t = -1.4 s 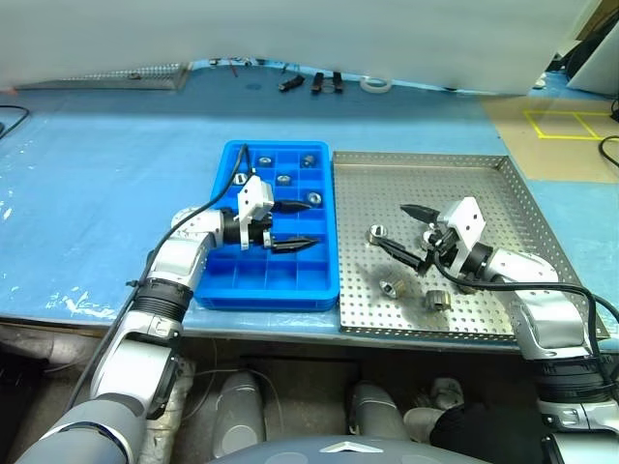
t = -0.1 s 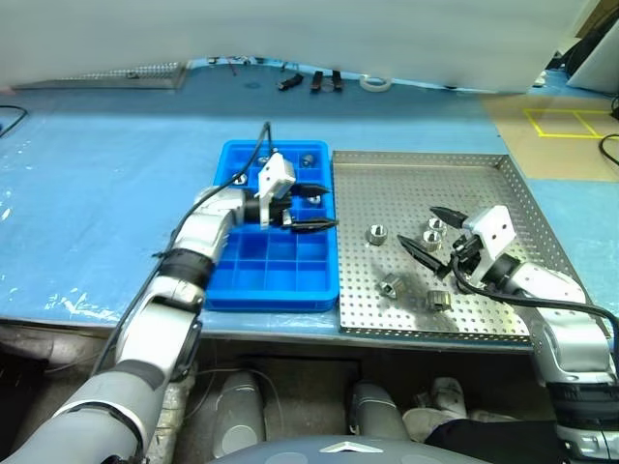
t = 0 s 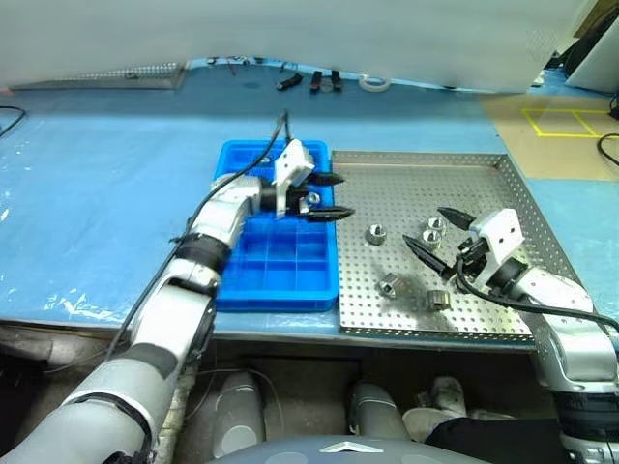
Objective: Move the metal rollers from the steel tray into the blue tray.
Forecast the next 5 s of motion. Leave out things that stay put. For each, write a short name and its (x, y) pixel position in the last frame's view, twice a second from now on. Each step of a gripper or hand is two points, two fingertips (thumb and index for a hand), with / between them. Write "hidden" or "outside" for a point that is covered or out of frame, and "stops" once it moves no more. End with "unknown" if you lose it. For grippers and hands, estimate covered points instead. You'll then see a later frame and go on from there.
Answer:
metal roller: (376, 234) (362, 232) (349, 231) (335, 229) (324, 225) (310, 221) (279, 213) (248, 205) (254, 211) hidden (205, 230)
metal roller: (391, 285) (378, 282) (366, 278) (354, 274) (342, 267) (353, 271) (386, 282) (419, 293) (413, 290) (399, 284) (373, 274)
metal roller: (438, 301) (425, 294) (411, 286) (398, 279) (385, 270) (396, 277) (431, 296) (465, 316) (459, 312) (446, 302) (417, 286)
metal roller: (467, 283) (453, 274) (439, 265) (424, 256) (409, 246) (406, 245) hidden hidden hidden hidden (448, 265)
metal roller: (431, 240) (415, 235) (399, 229) (383, 224) (369, 217) (366, 216) hidden hidden hidden (432, 237) (408, 227)
metal roller: (436, 227) (419, 222) (403, 217) (386, 211) (371, 205) (368, 204) hidden hidden hidden (437, 225) (413, 215)
left gripper: (355, 211)/(345, 180) (354, 225)/(346, 198) (353, 239)/(346, 217) (347, 244)/(341, 226) (334, 238)/(331, 221) (325, 232)/(320, 215) (296, 218)/(287, 203) (267, 204)/(253, 190) (275, 208)/(257, 188) (330, 231)/(321, 199) (370, 278)/(377, 239)
right gripper: (403, 236)/(437, 209) (414, 251)/(453, 227) (424, 266)/(469, 246) (430, 271)/(479, 254) (426, 264)/(473, 246) (402, 251)/(444, 230) (352, 233)/(382, 202) (302, 214)/(320, 174) (314, 214)/(336, 176) (360, 231)/(392, 200) (413, 270)/(460, 248)

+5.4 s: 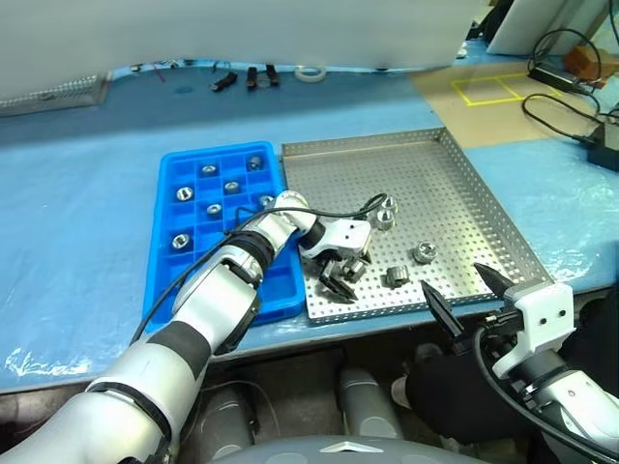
metal roller: (181, 242) (171, 247) (171, 248) hidden (265, 213) (262, 212) hidden (200, 231) (174, 246) (152, 260) (146, 266)
metal roller: (354, 270) (346, 264) (342, 238) (297, 225) (252, 241) (244, 260) (237, 265) hidden (159, 318) (157, 323) (153, 330)
metal roller: (398, 276) (389, 270) (387, 268) (428, 291) (464, 312) (466, 316) (458, 310) (425, 289) (401, 276) stops
metal roller: (425, 252) (414, 246) (411, 244) (457, 272) hidden hidden (491, 297) (455, 270) (416, 249) (397, 240) (392, 238)
metal roller: (384, 219) (373, 216) (370, 215) hidden hidden hidden hidden (400, 224) (376, 217) (356, 212) (351, 211)
metal roller: (388, 207) (376, 203) (373, 203) hidden hidden hidden hidden (404, 211) (379, 204) (357, 200) (353, 198)
left gripper: (357, 298)/(370, 261) (353, 285)/(360, 262) (356, 255)/(359, 237) (316, 237)/(315, 220) (274, 248)/(268, 232) (270, 253)/(258, 230) (309, 235)/(299, 206) (369, 274)/(369, 243) (390, 291)/(398, 265) (394, 286)/(396, 265) (400, 274)/(398, 251)
right gripper: (421, 280)/(474, 263) (419, 276)/(471, 258) (404, 262)/(450, 236) (355, 243)/(383, 206) (315, 242)/(328, 199) (308, 246)/(319, 201) (335, 235)/(356, 193) (403, 265)/(447, 238) (430, 299)/(484, 280) (432, 309)/(487, 291) (431, 304)/(488, 287)

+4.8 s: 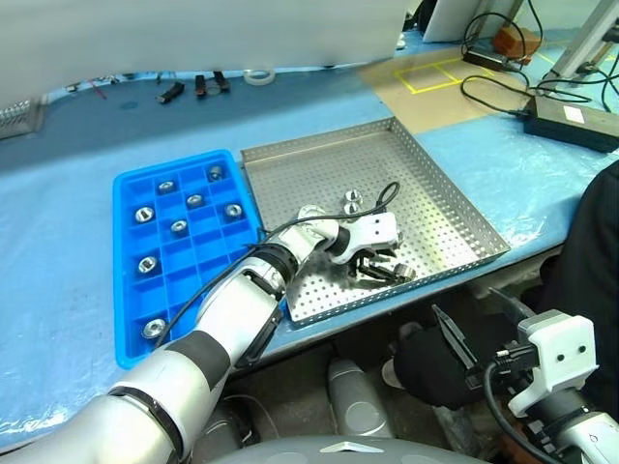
metal roller: (147, 265) (145, 267) (143, 269) (141, 271) (139, 273) (133, 279) (127, 283) (127, 283) (135, 276) hidden (280, 215)
metal roller: (154, 329) (152, 331) (150, 333) (148, 335) (147, 338) (143, 344) (138, 349) (138, 349) (145, 340) (217, 287) (262, 266)
metal roller: (404, 273) (404, 272) (403, 272) (403, 271) (402, 271) (397, 270) (392, 268) (392, 268) (398, 269) (474, 315) (519, 356)
metal roller: (393, 238) (391, 238) (389, 238) (388, 237) (387, 237) (381, 236) (377, 235) (380, 238) (366, 212) (300, 212) (277, 224)
metal roller: (351, 211) hidden hidden hidden hidden hidden (336, 208) (337, 208) hidden (410, 228) hidden
metal roller: (353, 198) hidden hidden hidden (345, 197) (339, 197) (334, 197) (335, 197) hidden (415, 215) hidden
left gripper: (401, 280)/(397, 255) (399, 265)/(401, 246) (396, 251)/(405, 236) (393, 246)/(396, 235) (394, 248)/(391, 229) (392, 251)/(386, 231) (389, 254)/(384, 234) (391, 249)/(386, 233) (382, 226)/(373, 203) (316, 221)/(306, 202) (293, 232)/(281, 213)
right gripper: (432, 304)/(489, 287) (429, 304)/(485, 286) (426, 303)/(481, 285) (424, 303)/(479, 287) (426, 309)/(481, 292) (431, 316)/(486, 301) (434, 318)/(491, 304) (432, 307)/(488, 292) (406, 276)/(452, 246) (347, 242)/(373, 202) (322, 254)/(336, 211)
human hand: outside outside outside outside outside outside outside (513, 460)/(499, 441) (487, 460)/(457, 449) outside outside

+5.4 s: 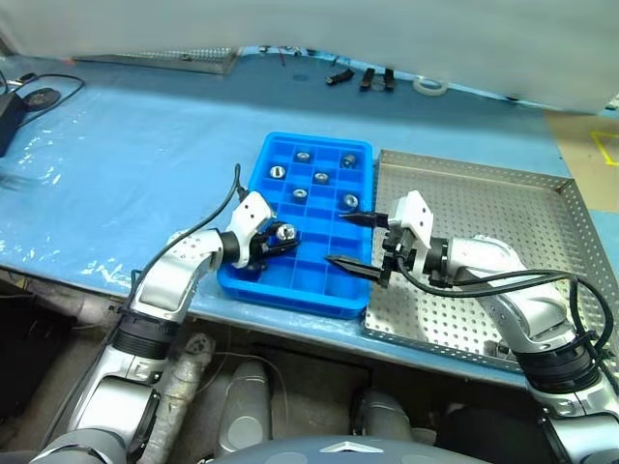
metal roller: (252, 268) (243, 269) (233, 271) (226, 273) stops
metal roller: (508, 351) (499, 340) (491, 331) (486, 323) stops
metal roller: (285, 234) (278, 240) (268, 243) (262, 246) stops
metal roller: hidden hidden hidden (442, 238) (443, 237) (436, 232) (418, 216) (387, 232) (379, 241) (378, 239) (382, 231)
metal roller: (481, 243) (469, 236) (457, 230) (448, 225) (446, 224) (440, 221) (416, 201) (374, 212) (366, 218) (364, 215) (358, 207)
left gripper: (300, 243)/(289, 224) (320, 238)/(307, 213) (343, 230)/(330, 199) (363, 224)/(349, 189) (361, 230)/(347, 194) (359, 232)/(345, 196) (357, 233)/(345, 201) (358, 224)/(350, 210) (371, 223)/(362, 213) (376, 218)/(368, 211) (373, 209)/(365, 204)
right gripper: (325, 257)/(339, 216) (359, 248)/(381, 217) (398, 243)/(429, 221) (425, 238)/(462, 227) (416, 241)/(447, 235) (425, 238)/(446, 231) (403, 218)/(429, 214) (373, 242)/(389, 220) (366, 251)/(381, 228) (364, 249)/(380, 225) (367, 240)/(383, 219)

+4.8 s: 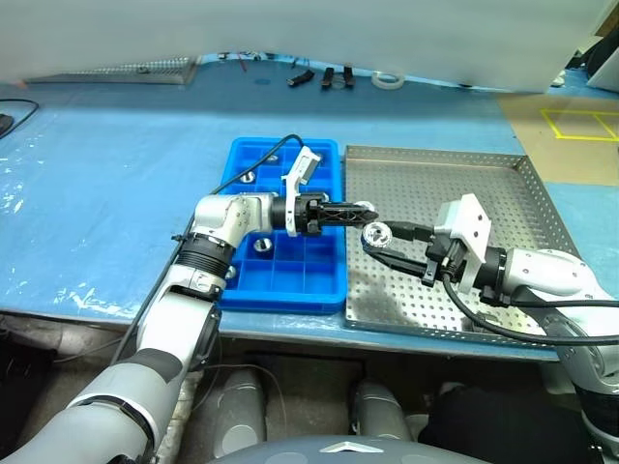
metal roller: hidden hidden (238, 219) (236, 220) hidden hidden (233, 221) (244, 221) (234, 221) (231, 223) (222, 226)
metal roller: (486, 323) (487, 324) (487, 325) (487, 326) (486, 325) (485, 324) (483, 321) (490, 320) (488, 318) (482, 312) (474, 308)
metal roller: (263, 245) (263, 245) (263, 245) (262, 246) (261, 246) (261, 246) hidden hidden hidden hidden (251, 249)
metal roller: (377, 236) (390, 224) (402, 212) (434, 227) (441, 241) (444, 250) (442, 250) (451, 250) (448, 247) (444, 242) (427, 239)
metal roller: (364, 213) (351, 198) (338, 184) (338, 193) (337, 204) (344, 212) (363, 237) (382, 252) (387, 245) (399, 248) (388, 265)
left gripper: (378, 216)/(370, 210) (364, 199)/(357, 195) (350, 183)/(344, 180) (351, 194)/(345, 189) (349, 207)/(343, 200) (356, 215)/(351, 208) (375, 242)/(370, 233) (393, 259)/(389, 248) (399, 254)/(394, 241) (408, 255)/(403, 239) (392, 282)/(397, 263)
right gripper: (363, 246)/(379, 223) (374, 230)/(390, 213) (386, 213)/(400, 203) (419, 229)/(441, 224) (428, 244)/(452, 239) (430, 252)/(457, 248) (432, 229)/(470, 225) (427, 216)/(472, 210) (426, 219)/(473, 215) (425, 222)/(470, 219) (423, 226)/(468, 224)

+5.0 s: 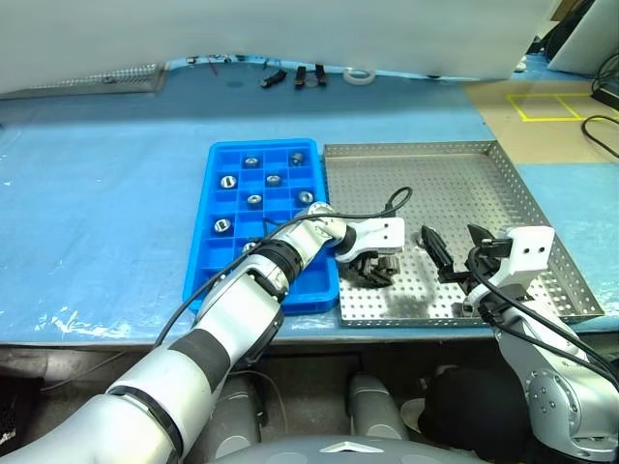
metal roller: (222, 226) (219, 226) hidden hidden hidden hidden (250, 214) (257, 212) (258, 211) hidden hidden
metal roller: hidden hidden hidden hidden (234, 272) (233, 270) (238, 266) (243, 262) (243, 261) (232, 266) (223, 270)
metal roller: (474, 308) (471, 307) (477, 312) (484, 318) (489, 324) (491, 323) hidden hidden hidden (486, 320) (482, 316)
metal roller: (251, 249) hidden hidden hidden (271, 245) (270, 244) (275, 241) (282, 239) (281, 238) (269, 240) (260, 243)
metal roller: (427, 239) (425, 236) (433, 240) (443, 245) (450, 248) (450, 248) hidden (466, 256) hidden (440, 246) (438, 244)
metal roller: (388, 265) (386, 265) (393, 268) (402, 271) (410, 273) (396, 251) (349, 222) (321, 215) (311, 216) (300, 218) (291, 219)
left gripper: (392, 282)/(397, 263) (397, 244)/(395, 215) (374, 239)/(371, 209) (345, 241)/(341, 214) (321, 242)/(316, 218) (302, 235)/(294, 212) (272, 235)/(260, 211) (265, 242)/(251, 217) (276, 238)/(261, 212) (308, 232)/(297, 207) (323, 233)/(314, 209)
right gripper: (423, 226)/(468, 224) (411, 226)/(454, 220) (402, 243)/(440, 231) (393, 264)/(425, 246) (388, 278)/(413, 258) (376, 254)/(392, 241) (331, 229)/(345, 212) (305, 223)/(319, 206) (308, 206)/(327, 186) (379, 203)/(409, 187) (414, 225)/(446, 216)

